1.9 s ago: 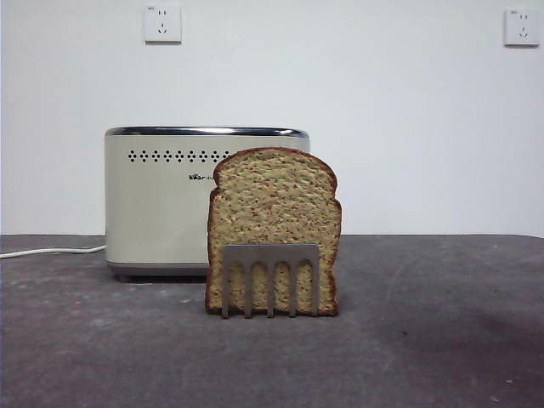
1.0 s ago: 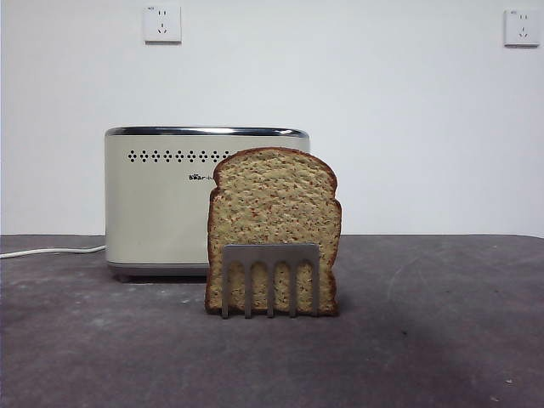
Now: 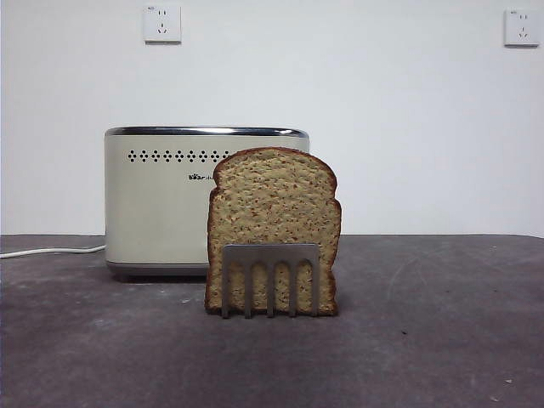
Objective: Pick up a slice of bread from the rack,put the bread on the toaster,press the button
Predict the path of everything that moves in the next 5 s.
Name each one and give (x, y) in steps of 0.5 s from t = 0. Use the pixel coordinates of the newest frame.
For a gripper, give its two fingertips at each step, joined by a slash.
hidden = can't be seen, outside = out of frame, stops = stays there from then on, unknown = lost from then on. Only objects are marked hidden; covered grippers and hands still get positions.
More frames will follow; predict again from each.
slice of bread: (273, 232) (273, 232) (273, 232) (273, 232) (273, 232) (274, 225) (233, 85) (197, 14) (211, 70) (205, 126) (203, 148)
left gripper: outside outside outside (270, 161)/(265, 161) (274, 181)/(271, 178) (275, 175)/(273, 173) outside outside (208, 33)/(207, 32) (209, 63)/(209, 62) outside
right gripper: outside outside outside (539, 4)/(541, 3) (540, 5)/(541, 3) (540, 5)/(541, 3) (541, 6)/(542, 4) (541, 7)/(542, 5) (536, 27)/(537, 25) (494, 33)/(495, 30) (416, 56)/(418, 53)

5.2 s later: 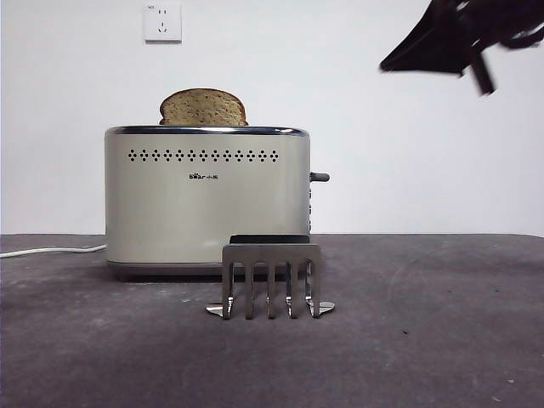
slice of bread: (203, 148) (203, 148) (203, 148) (203, 174) (203, 180) (203, 180) (197, 148) stops
grey toaster lever: (320, 178) (320, 178) (320, 178) (320, 205) (320, 212) (320, 212) (320, 178) stops
right gripper: (380, 68)/(382, 65) (326, 119)/(327, 116) (314, 159)/(315, 157) (313, 196)/(314, 194) (312, 204)/(313, 201) (312, 203)/(313, 201) (353, 36)/(353, 33) outside outside outside outside

